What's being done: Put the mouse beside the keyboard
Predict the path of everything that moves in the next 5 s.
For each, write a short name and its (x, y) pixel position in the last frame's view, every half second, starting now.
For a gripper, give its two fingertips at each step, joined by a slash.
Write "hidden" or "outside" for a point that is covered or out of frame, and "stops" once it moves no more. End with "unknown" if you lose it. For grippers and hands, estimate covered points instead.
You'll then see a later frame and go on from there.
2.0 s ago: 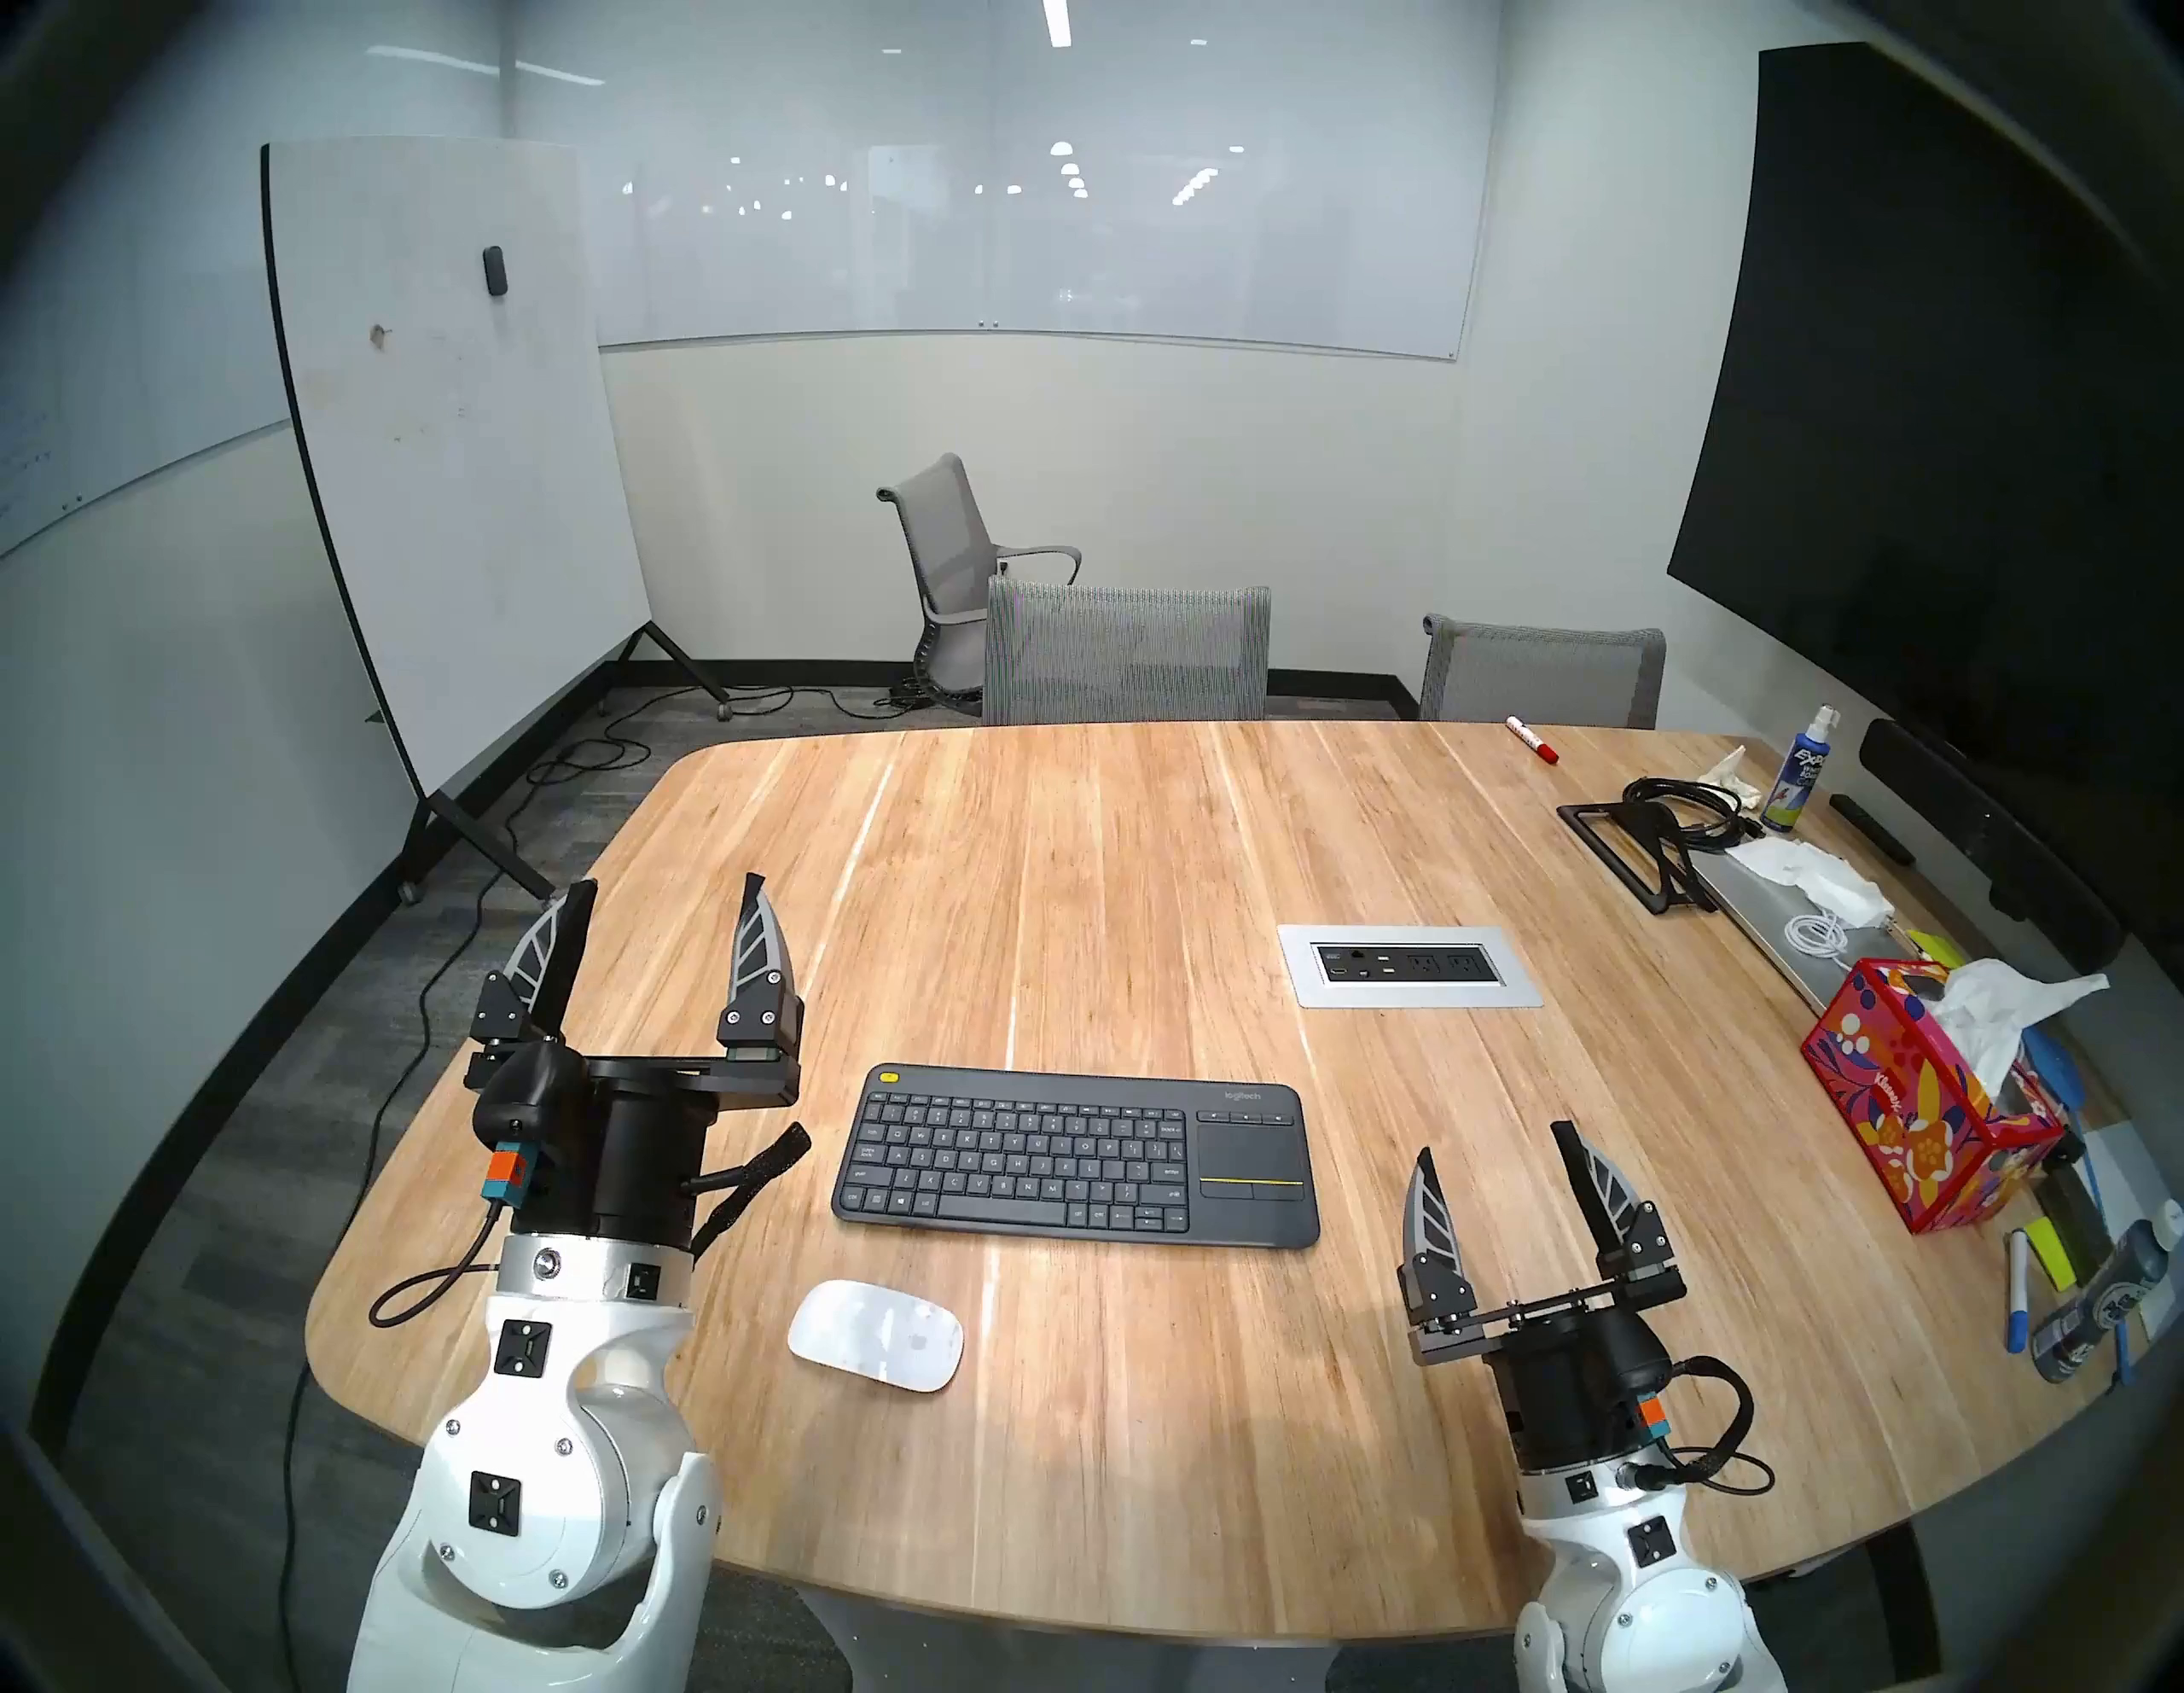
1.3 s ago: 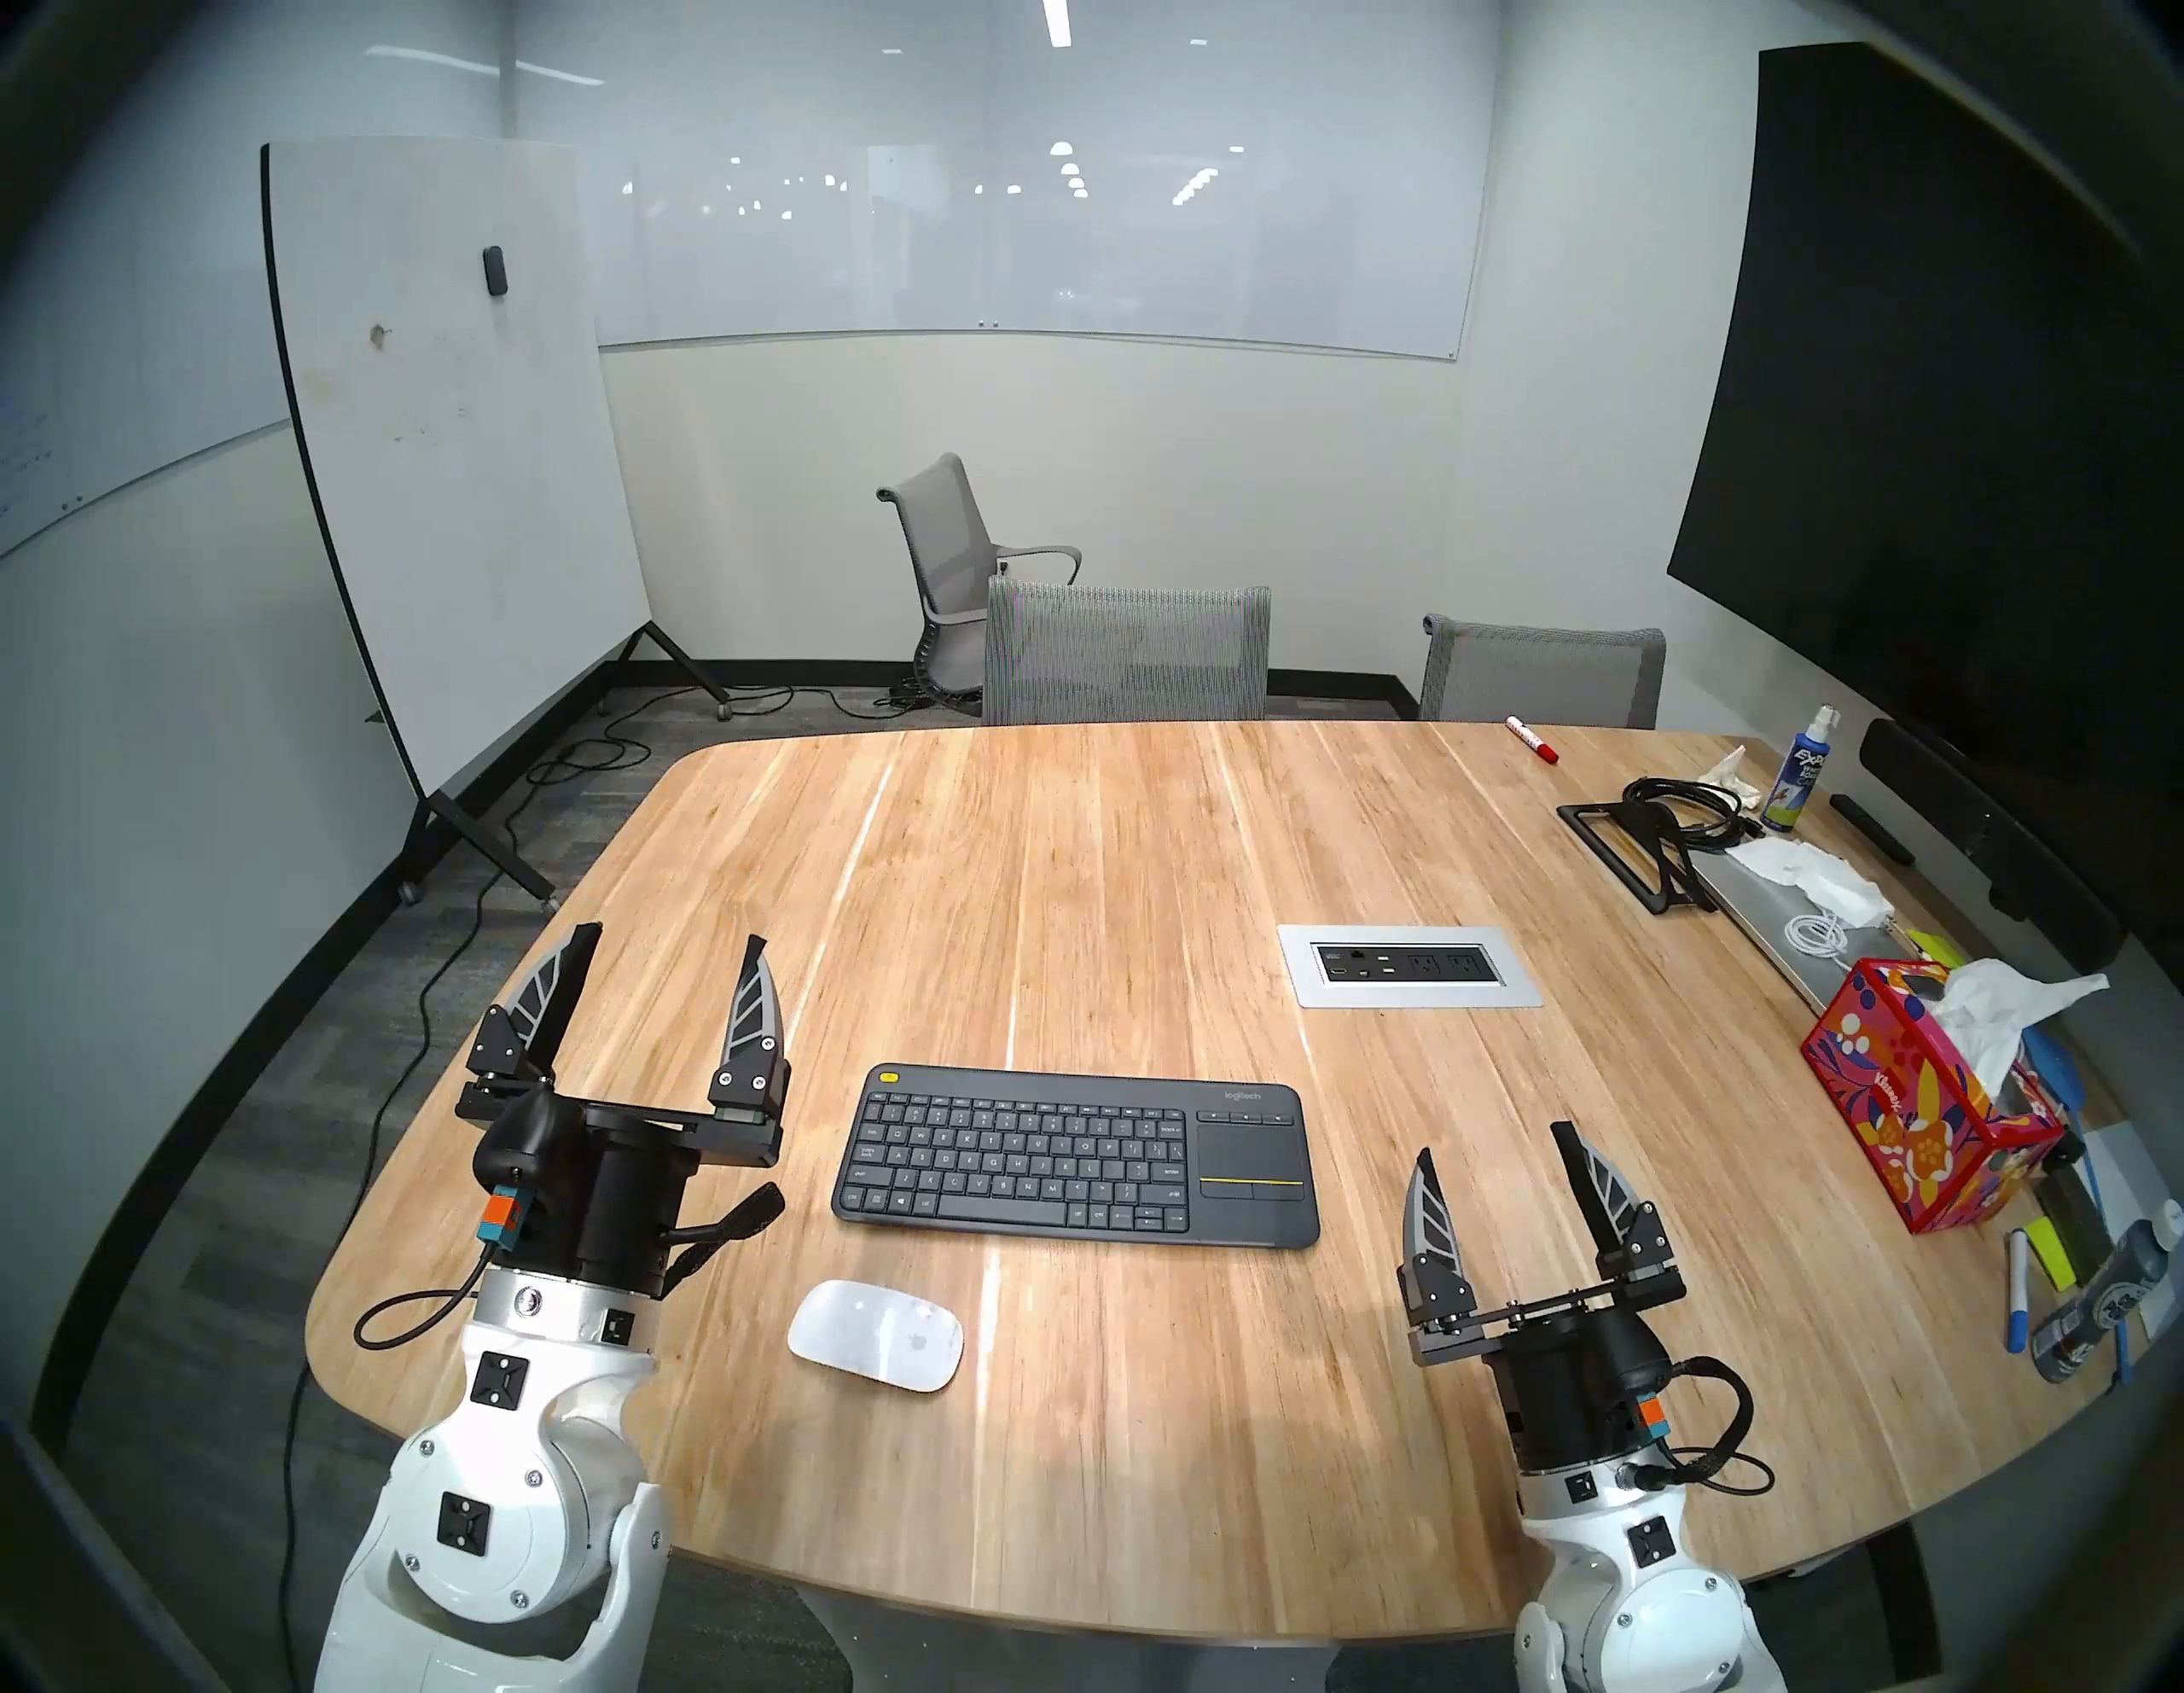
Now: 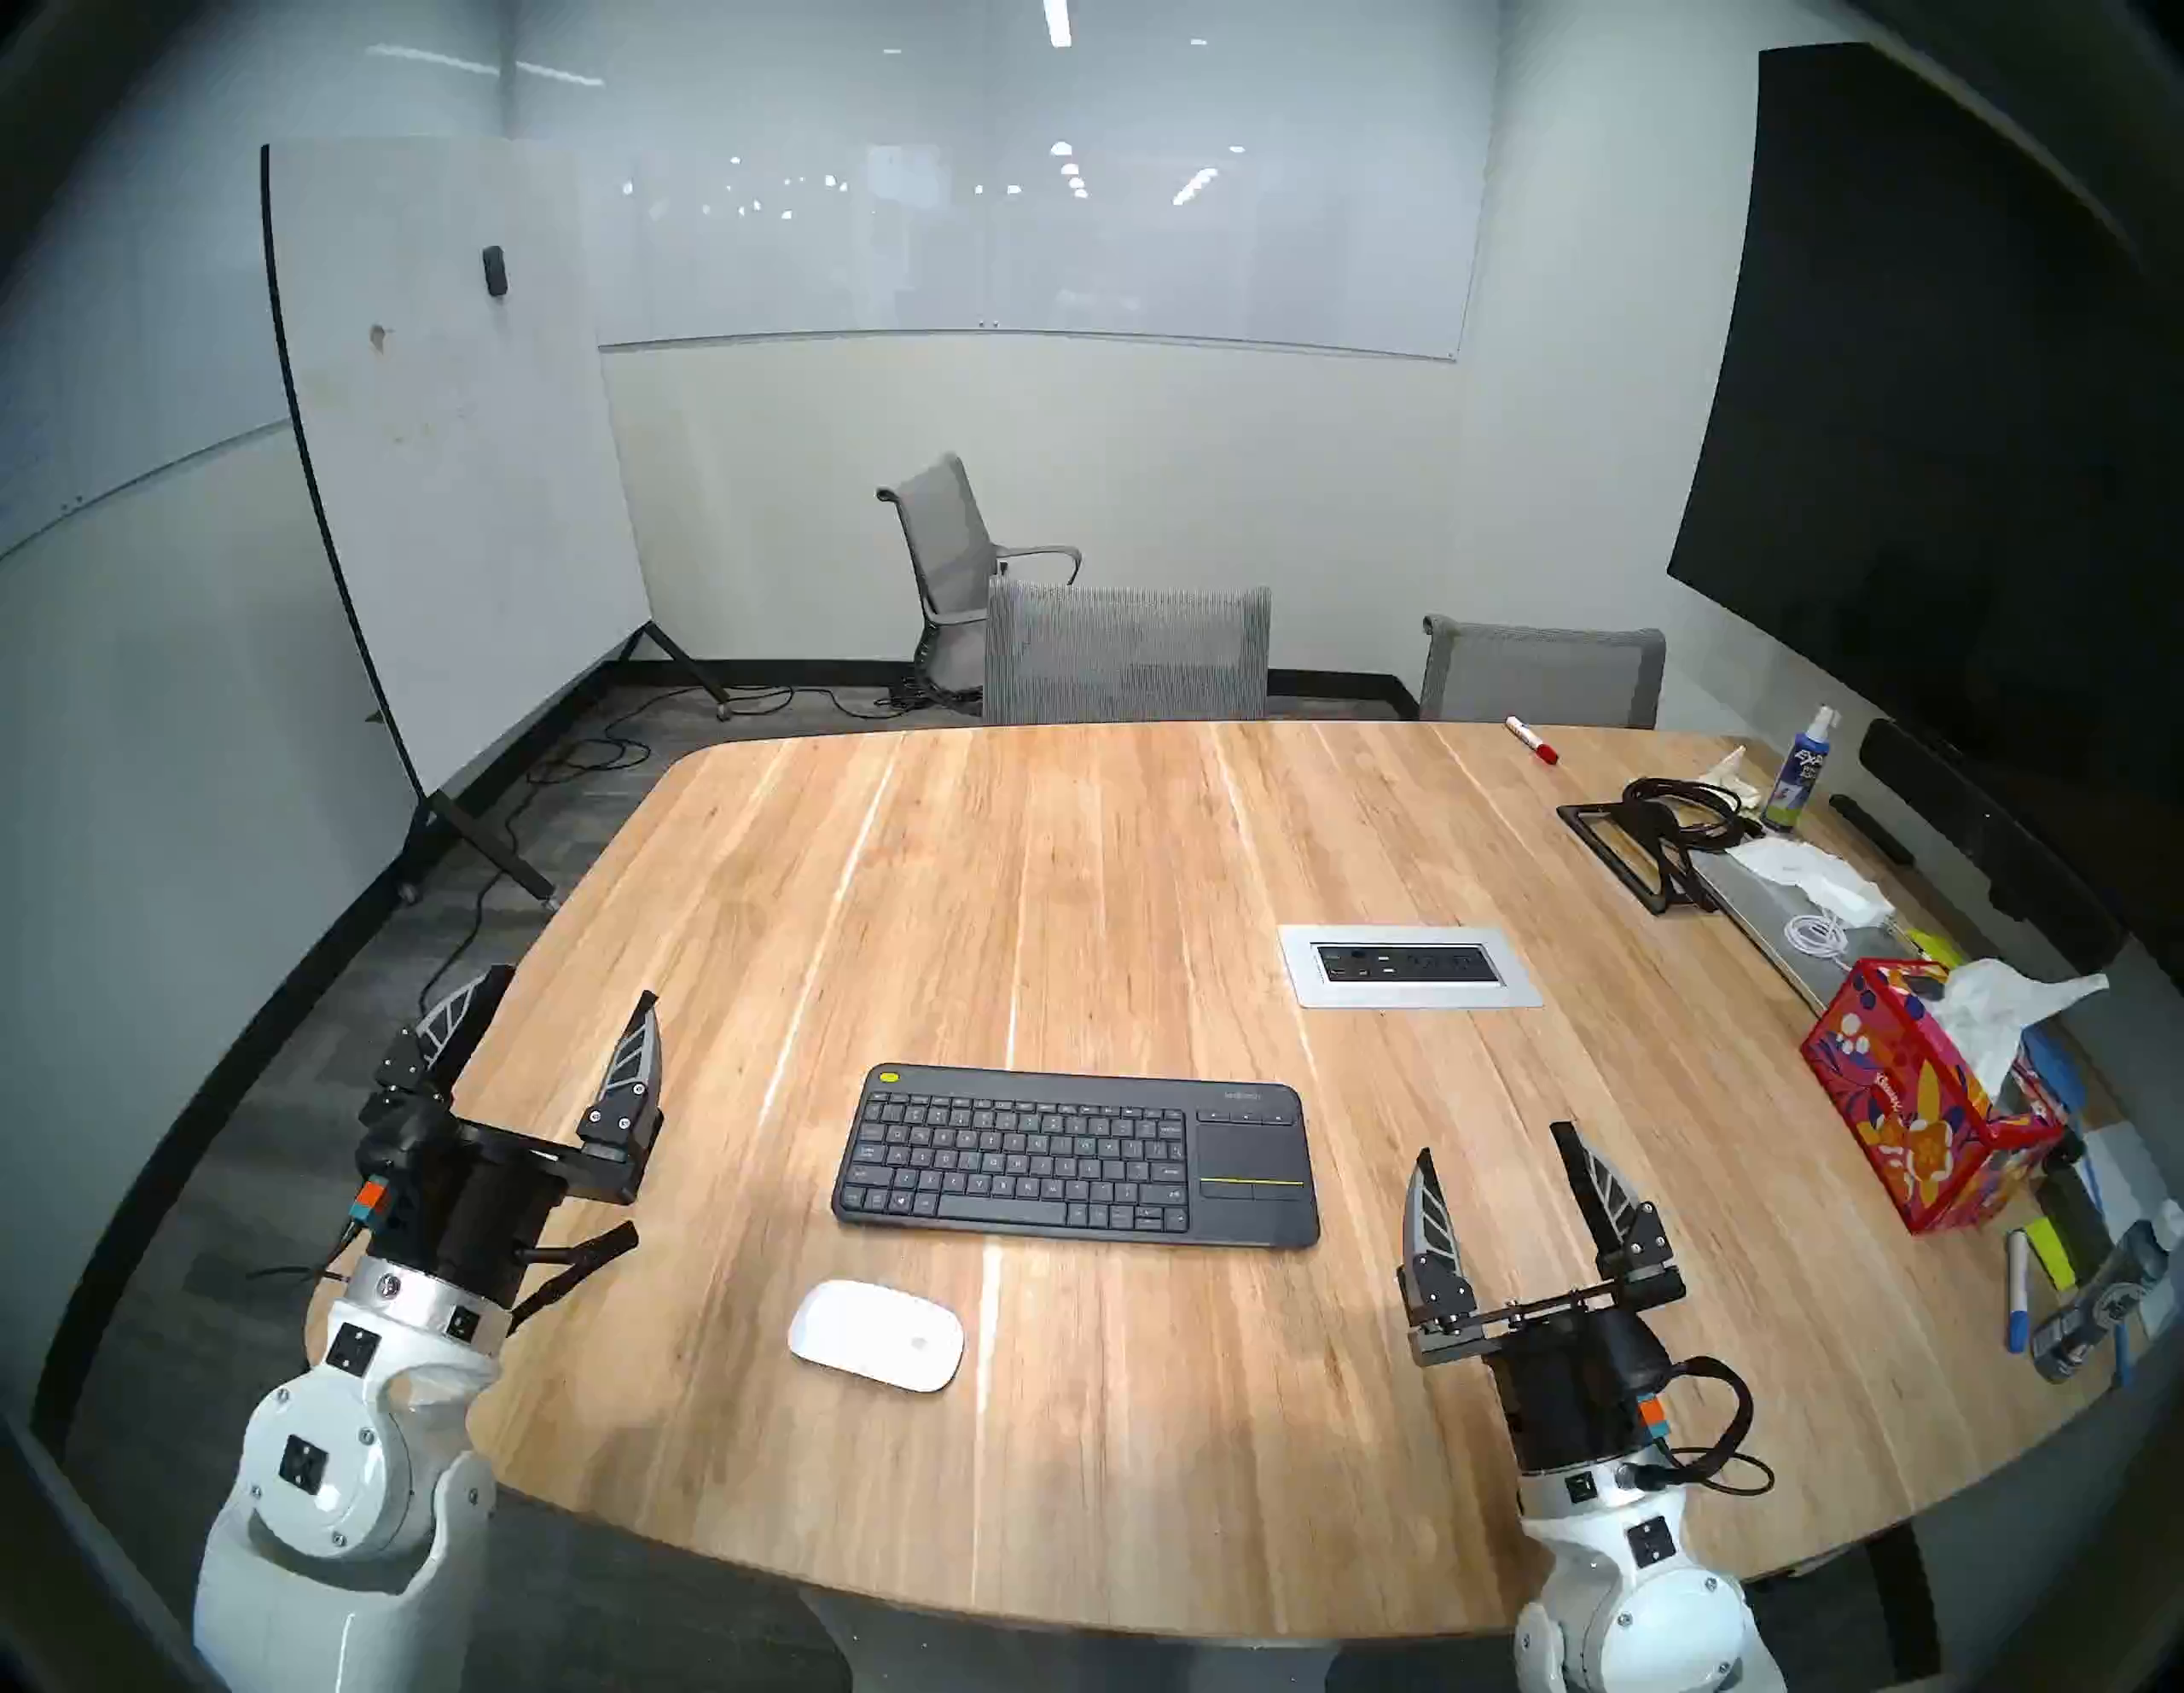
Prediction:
robot's left gripper: (527, 950)/(656, 975) (495, 961)/(622, 985) (462, 957)/(592, 976) stops
robot's right gripper: (1545, 1124)/(1421, 1149) (1545, 1124)/(1421, 1149) (1545, 1124)/(1421, 1149) (1554, 1117)/(1428, 1140) (1507, 1040)/(1381, 1070) (1485, 1003)/(1371, 1040) (1444, 948)/(1340, 998) (1373, 918)/(1278, 979) (1285, 924)/(1198, 1000) (1222, 930)/(1137, 1014) (1184, 900)/(1099, 982)

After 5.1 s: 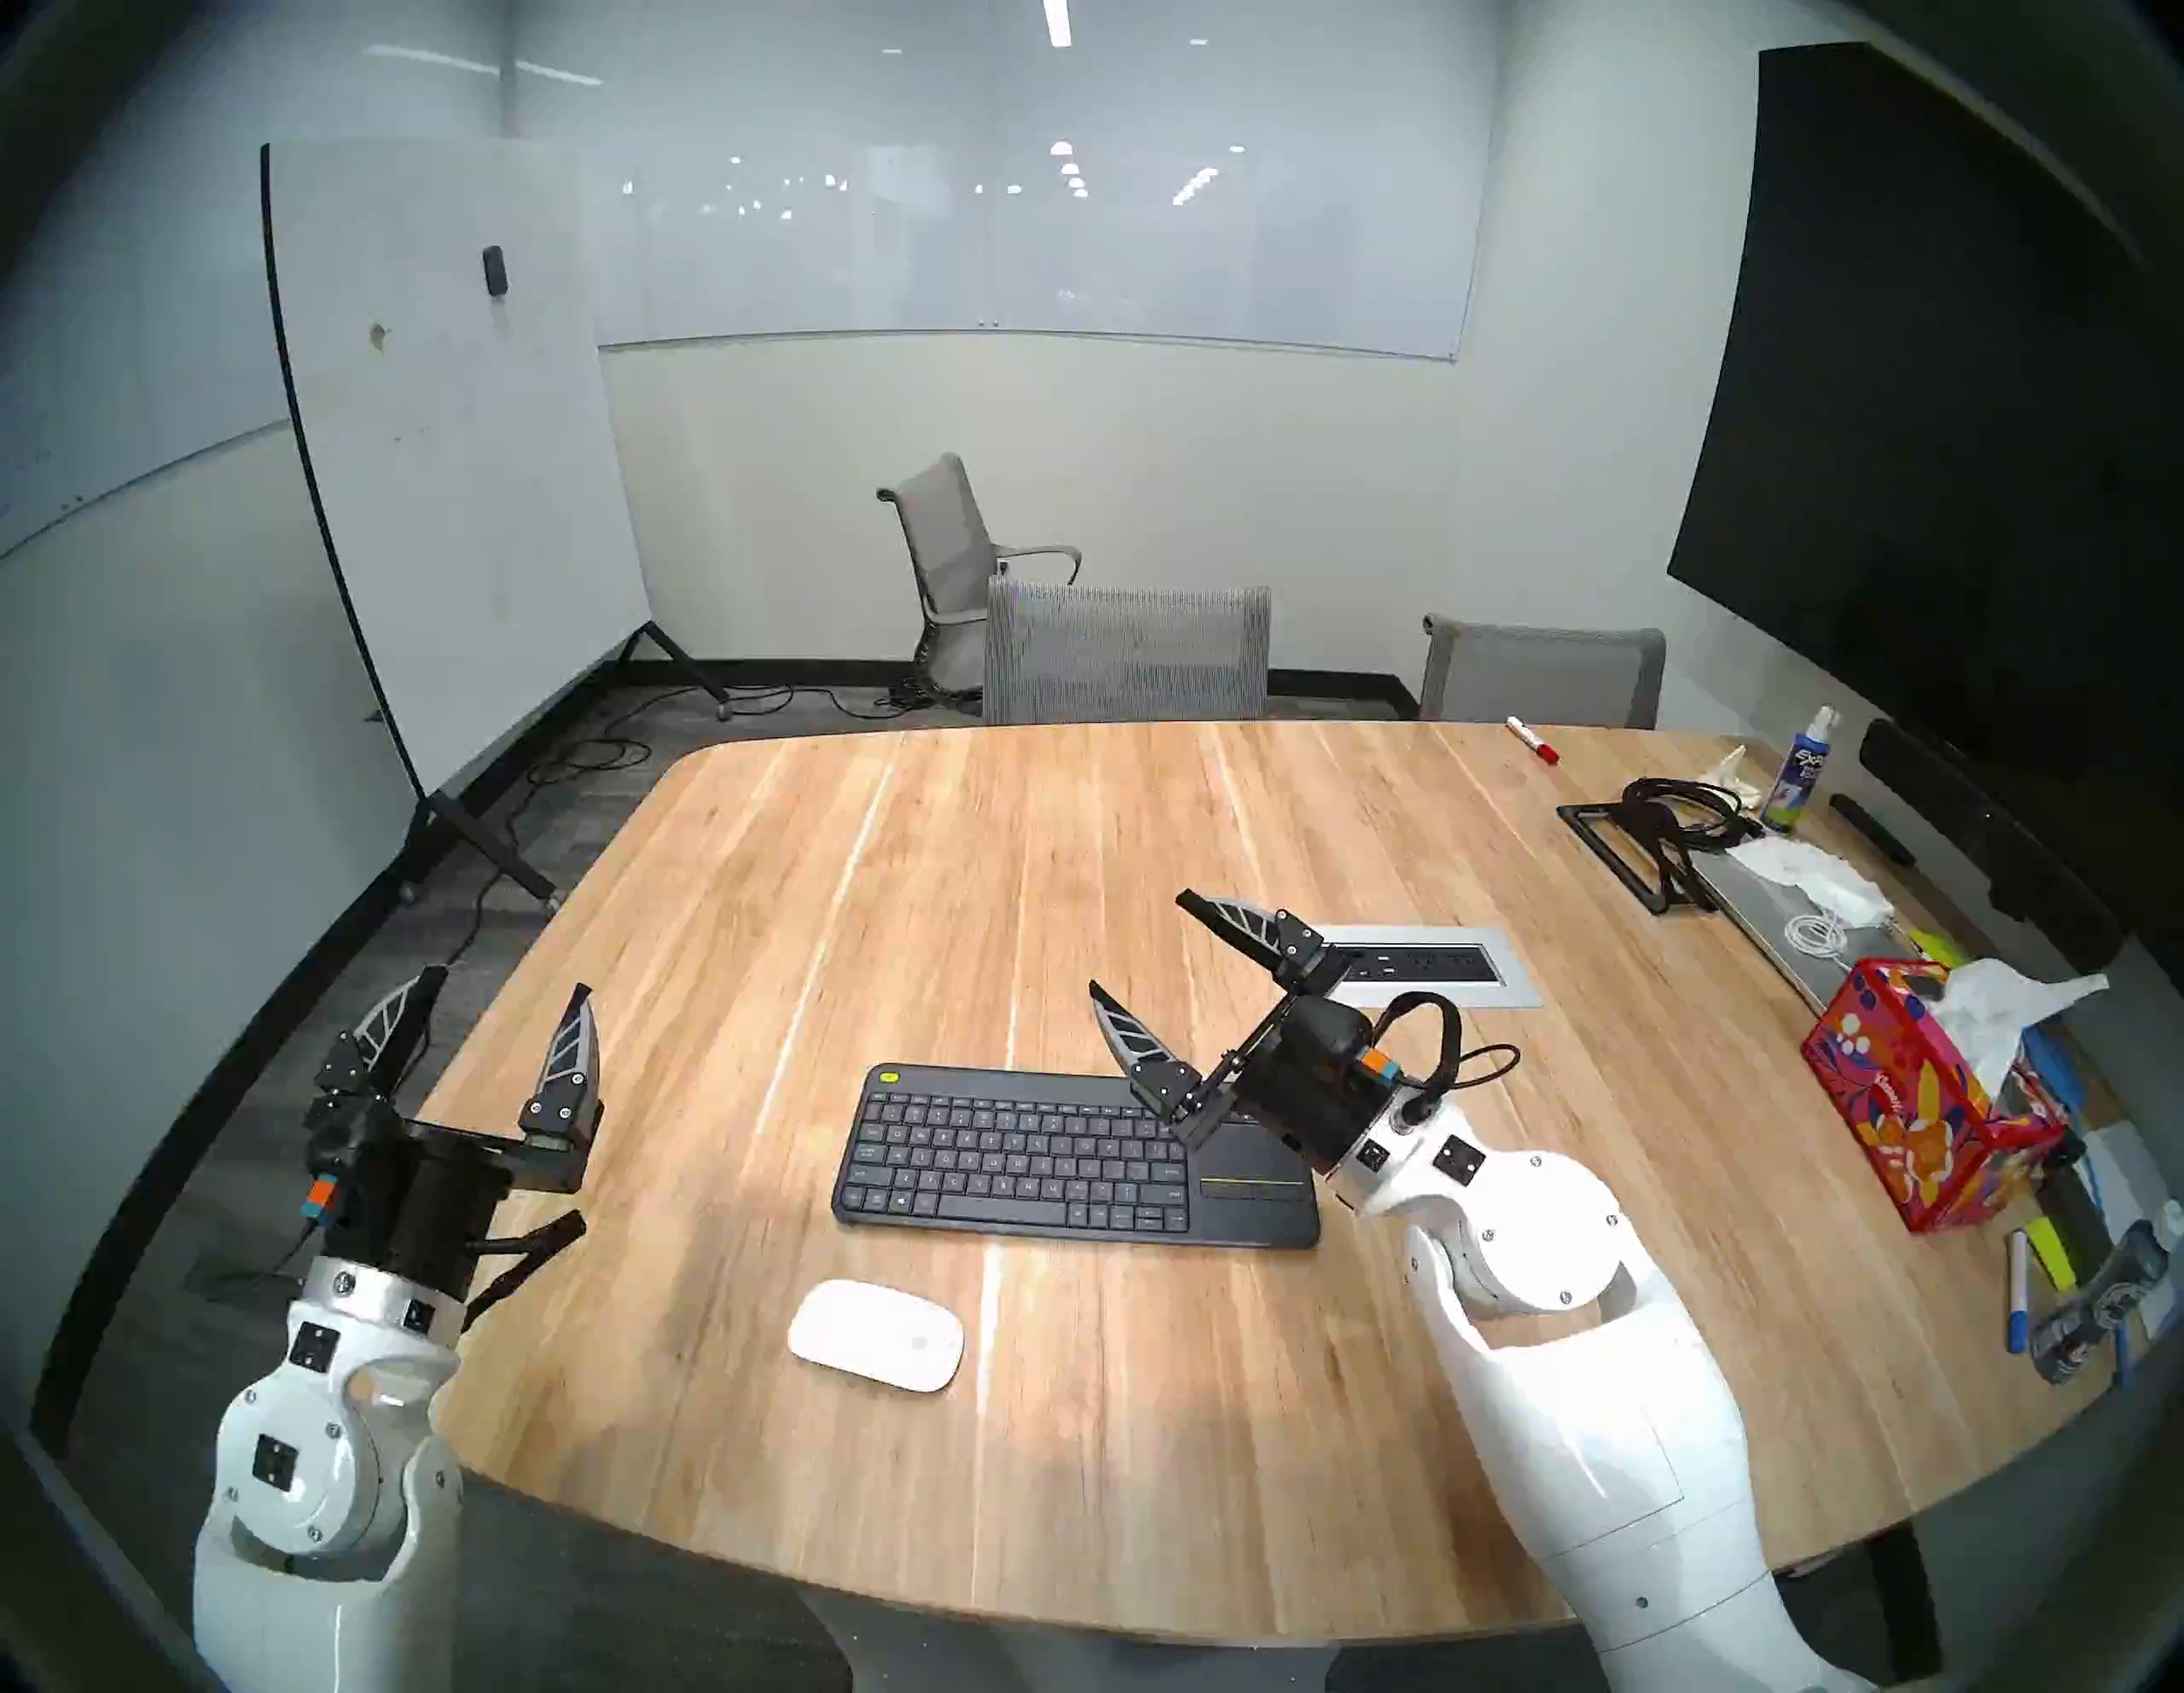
robot's right gripper: (1174, 903)/(1092, 986) (1133, 951)/(1063, 1042) (1071, 1013)/(1009, 1116) (1022, 1044)/(965, 1153) (968, 1068)/(915, 1178) (942, 1113)/(893, 1229) (939, 1156)/(892, 1271) (937, 1194)/(890, 1307) (924, 1230)/(878, 1345) (910, 1266)/(865, 1385) (907, 1273)/(867, 1392)

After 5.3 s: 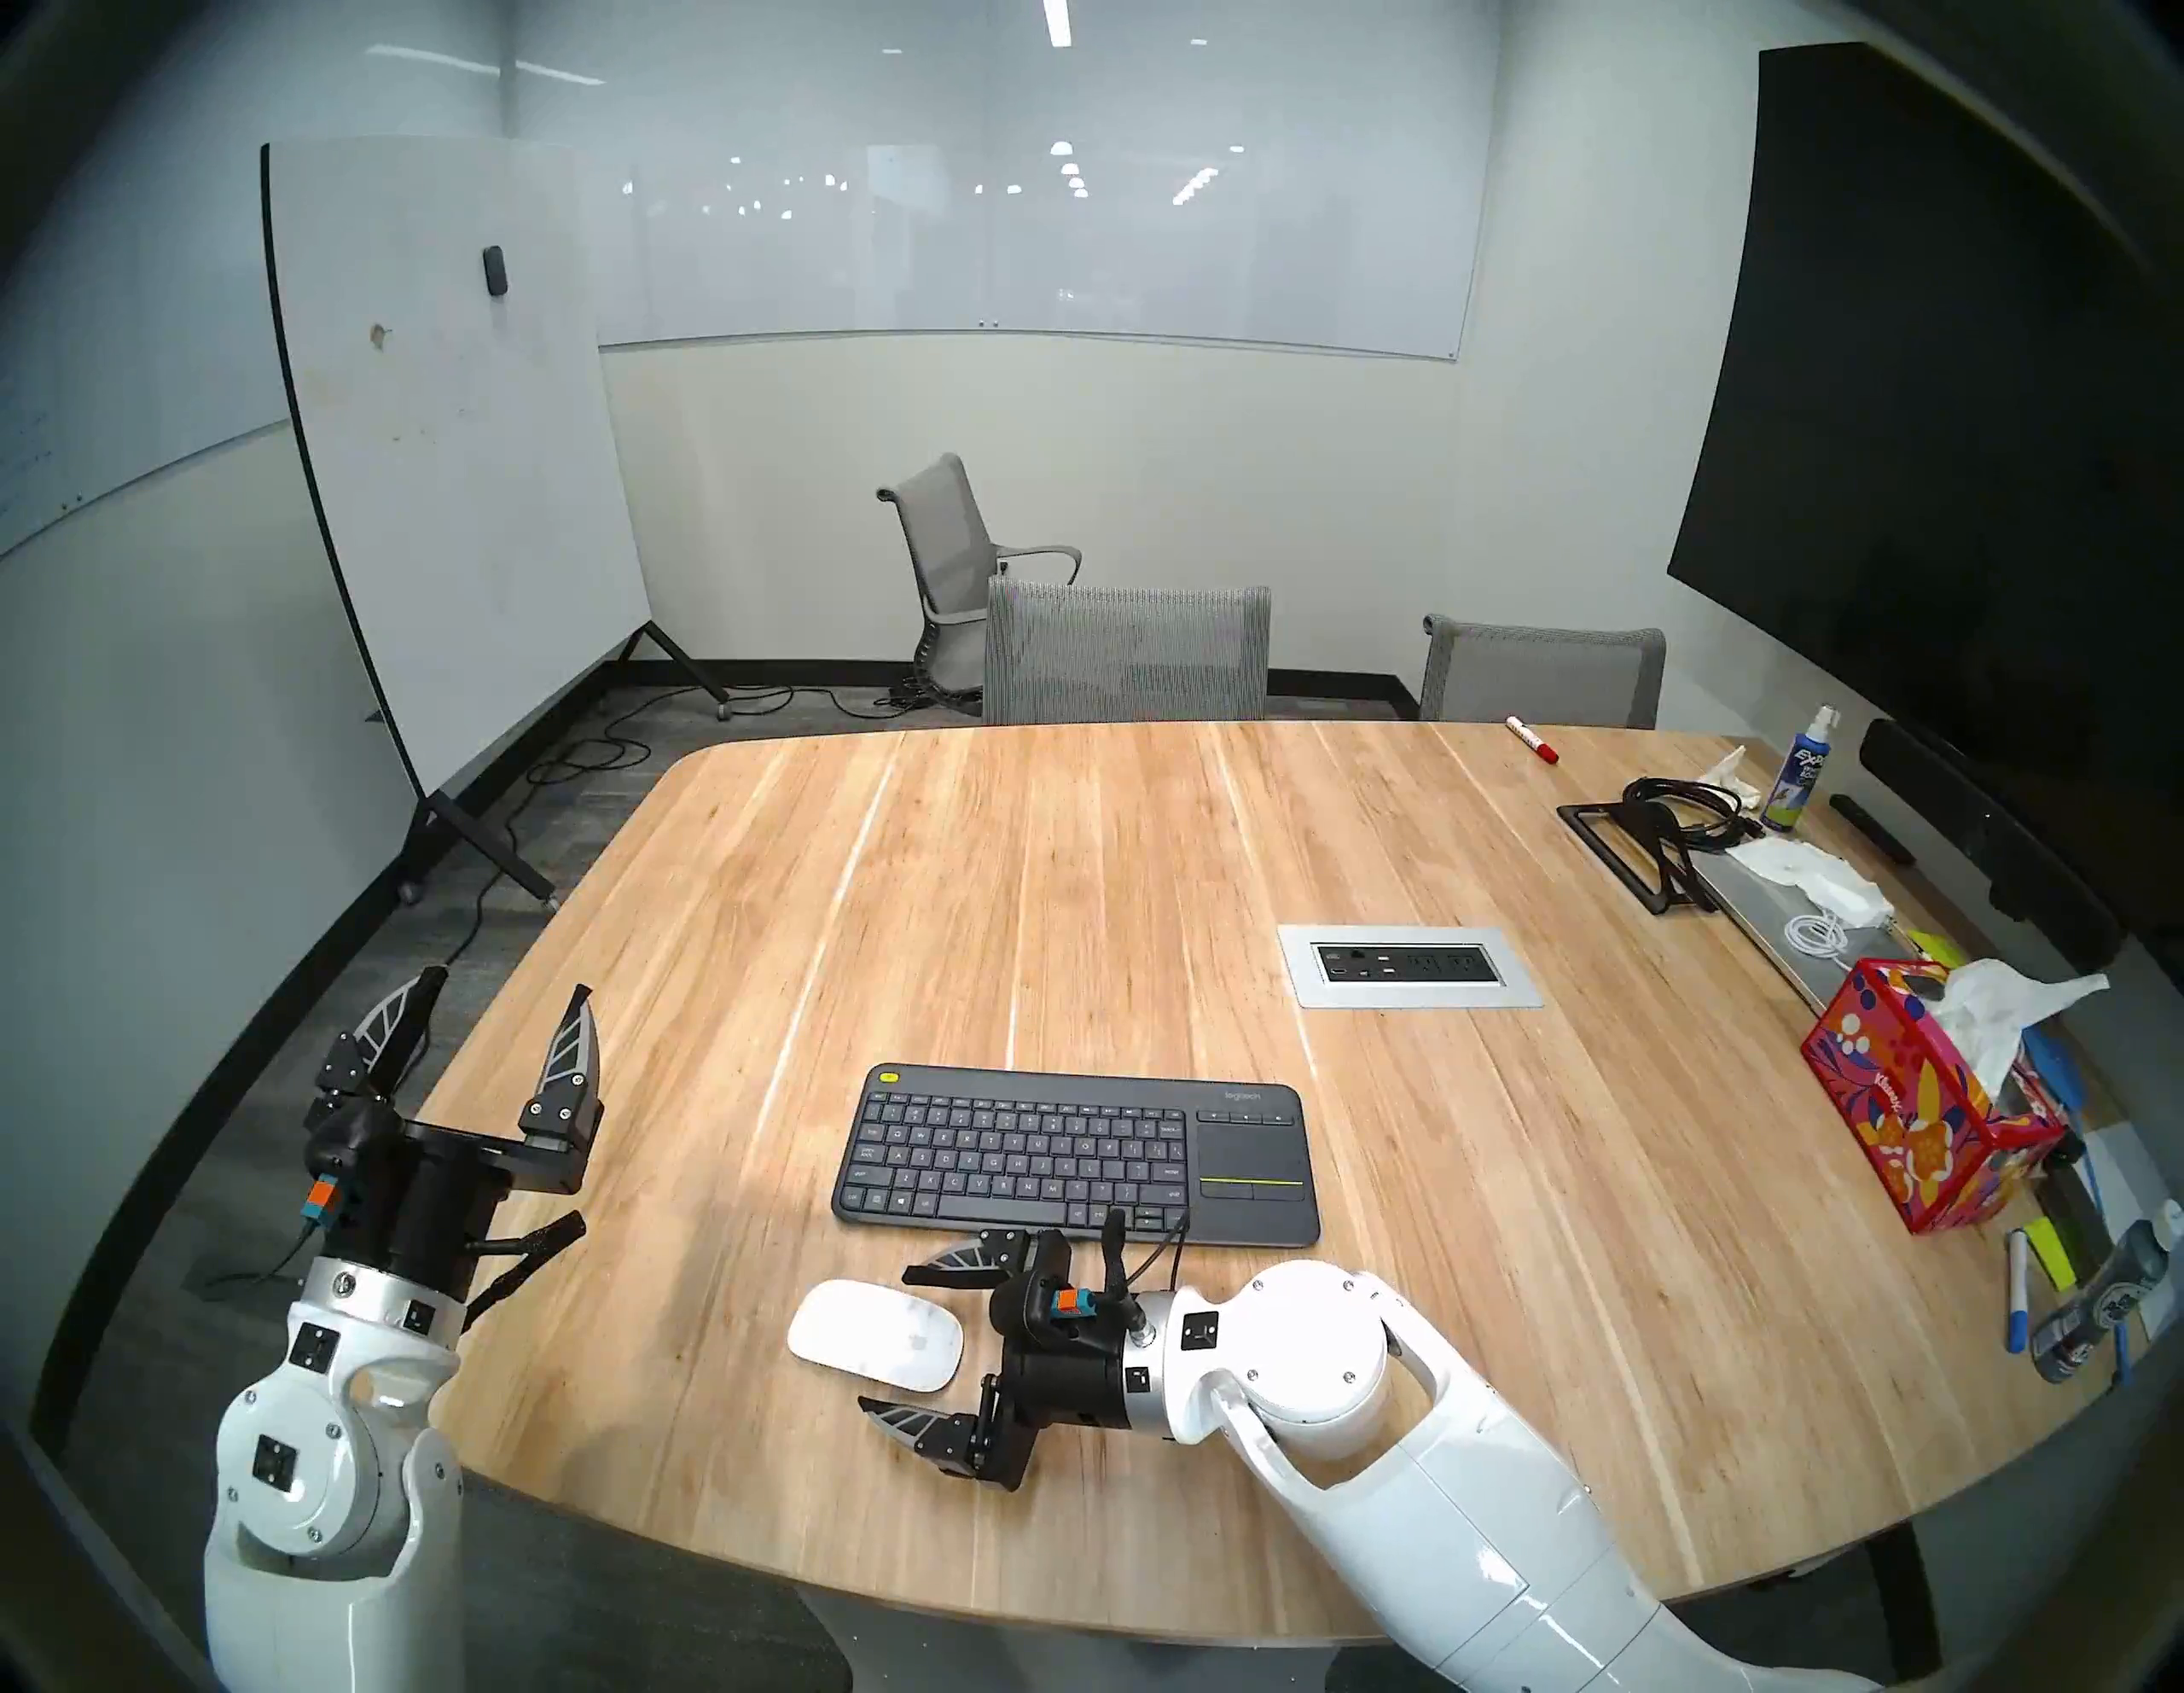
white computer mouse: (877, 1335) (877, 1335) (877, 1335) (881, 1331) (896, 1309) (948, 1260) (1021, 1198) (1094, 1135) (1166, 1105) (1238, 1083) (1292, 1090)
robot's right gripper: (907, 1283)/(868, 1400) (895, 1281)/(854, 1397) (890, 1288)/(848, 1403) (883, 1311)/(864, 1364) (903, 1290)/(883, 1342) (939, 1233)/(916, 1283) (1000, 1177)/(974, 1223) (1105, 1115)/(1075, 1153) (1187, 1086)/(1156, 1116) (1258, 1067)/(1223, 1092) (1311, 1071)/(1275, 1093)

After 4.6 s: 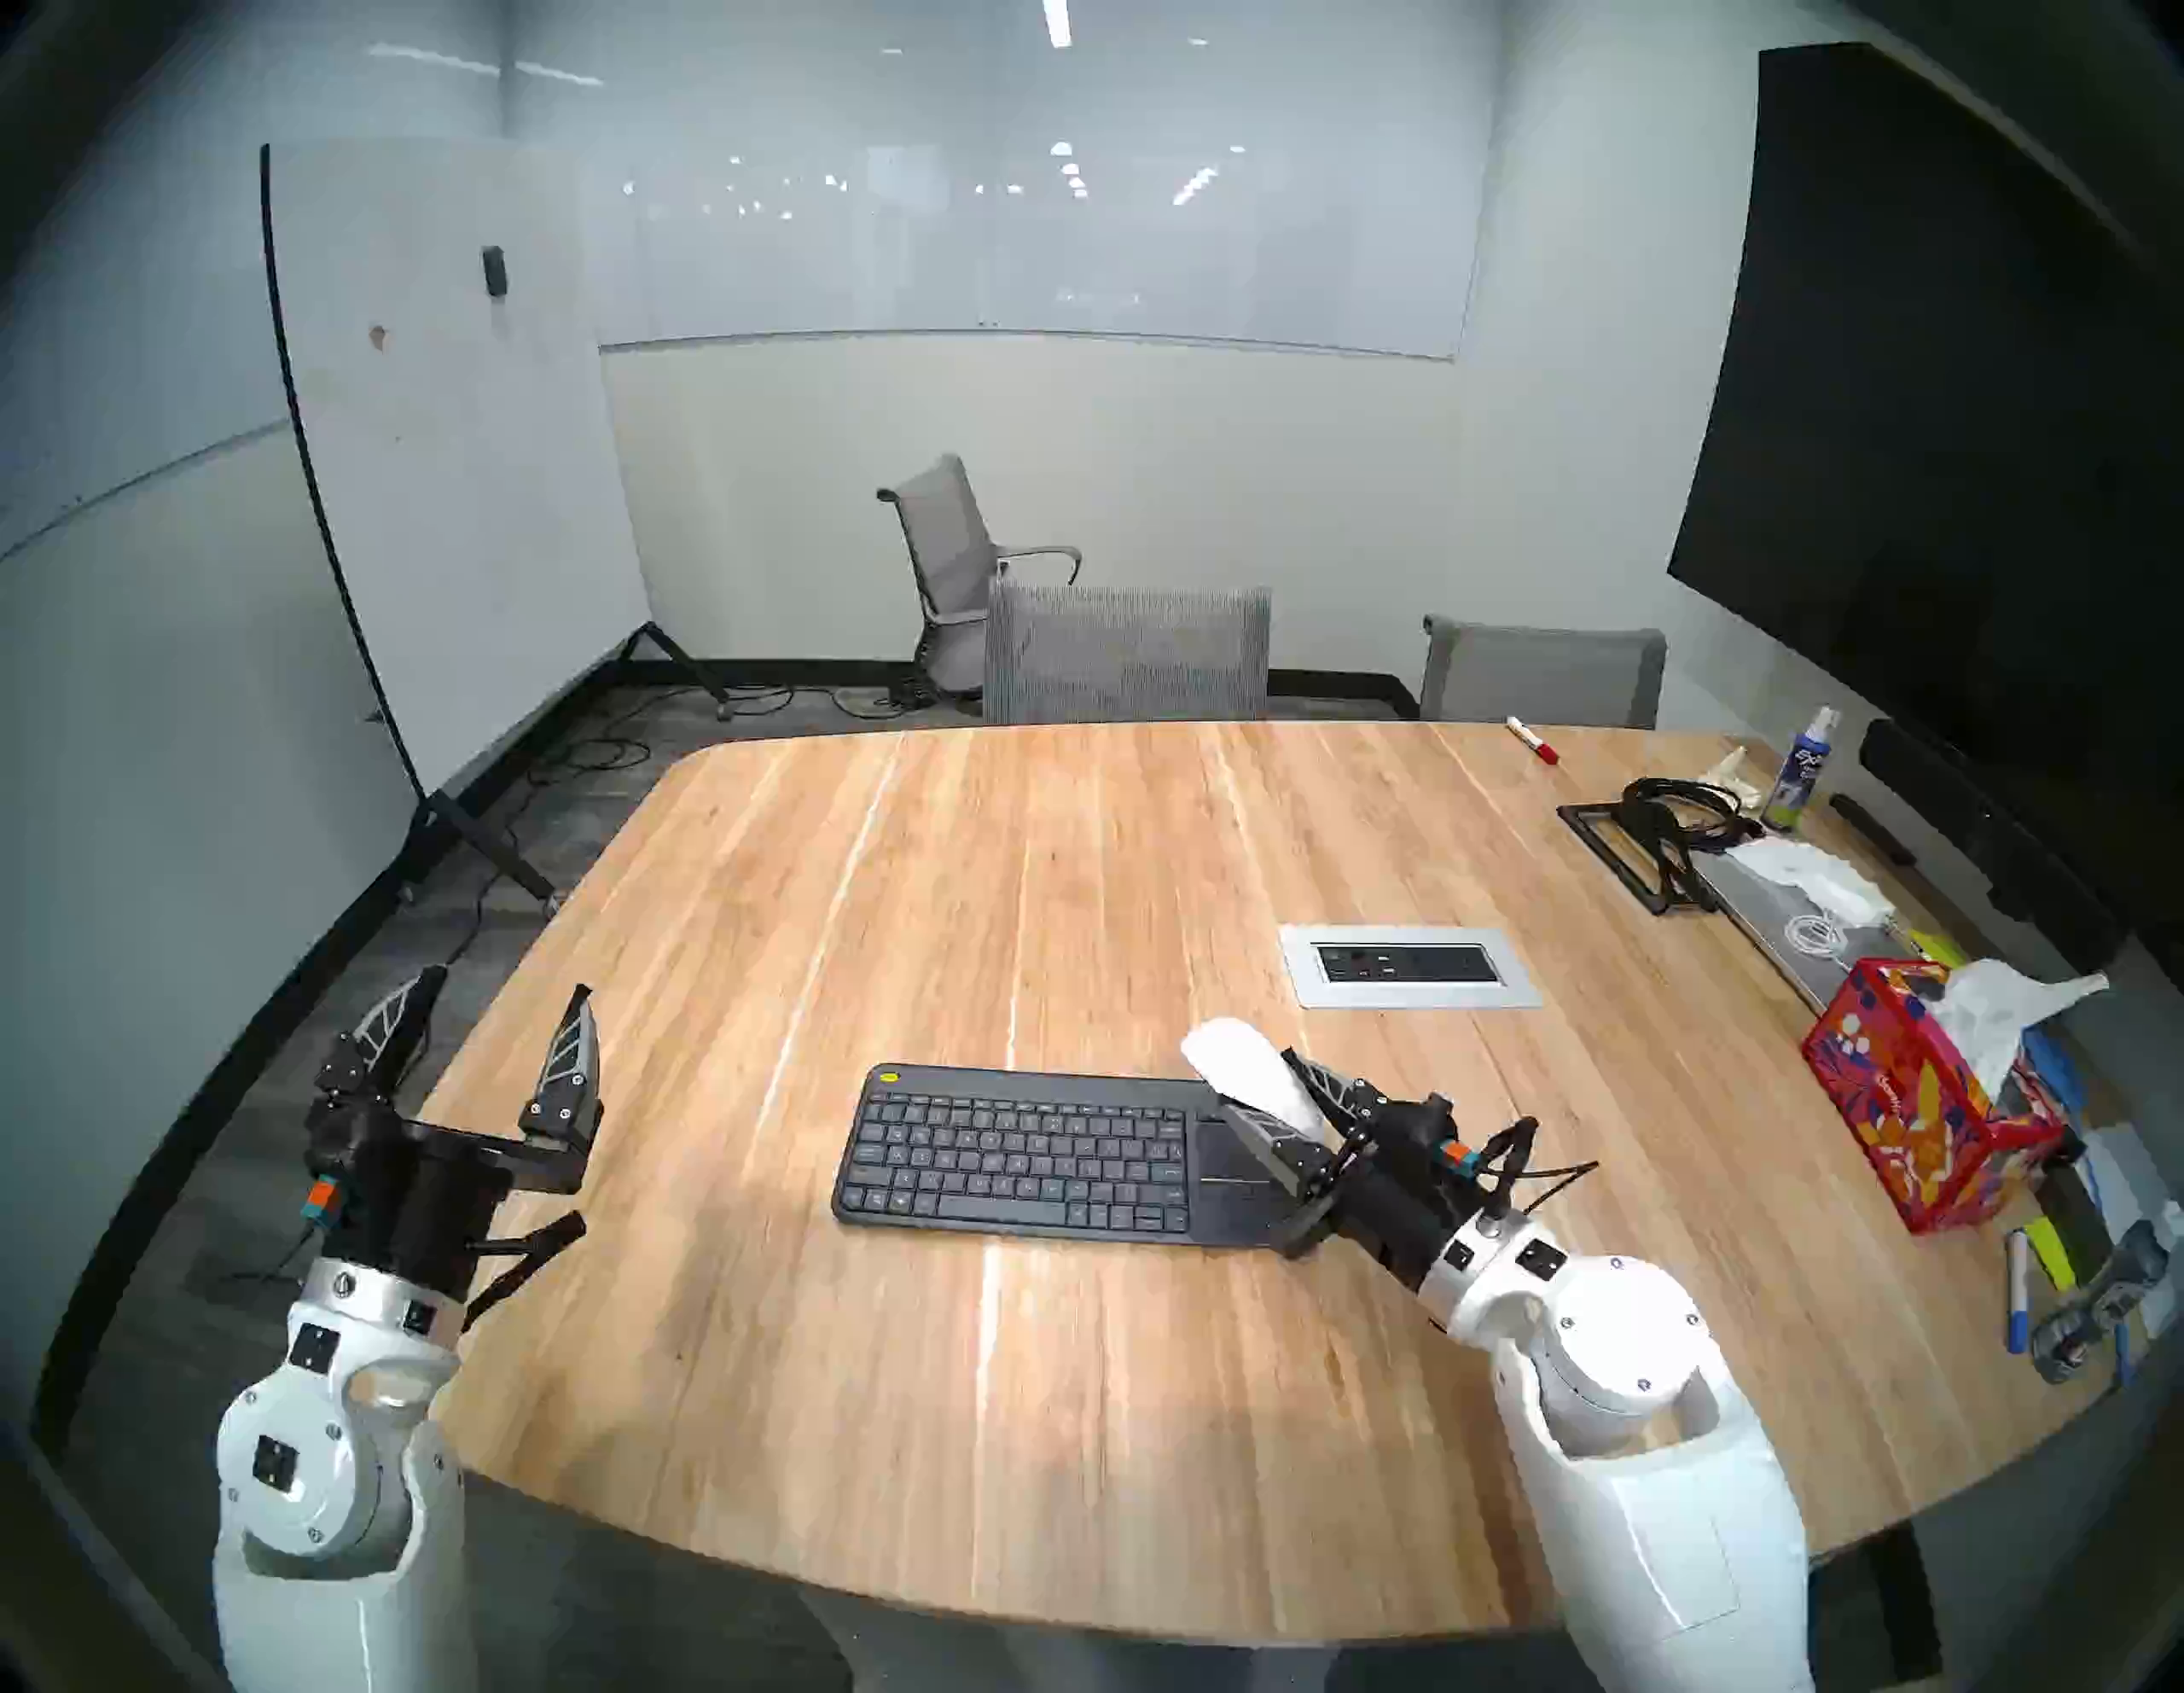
white computer mouse: (1252, 1079) (1302, 1093) (1352, 1107) (1394, 1111) (1432, 1095) (1447, 1085) stops
robot's right gripper: (1269, 1066)/(1234, 1091) (1320, 1074)/(1284, 1096) (1371, 1092)/(1333, 1111) (1403, 1103)/(1363, 1118) (1384, 1115)/(1381, 1116) (1433, 1096)/(1335, 1124) (1494, 1120)/(1393, 1140) (1521, 1112)/(1420, 1129) (1535, 1088)/(1435, 1104) (1577, 1069)/(1481, 1099) (1593, 1050)/(1511, 1098)

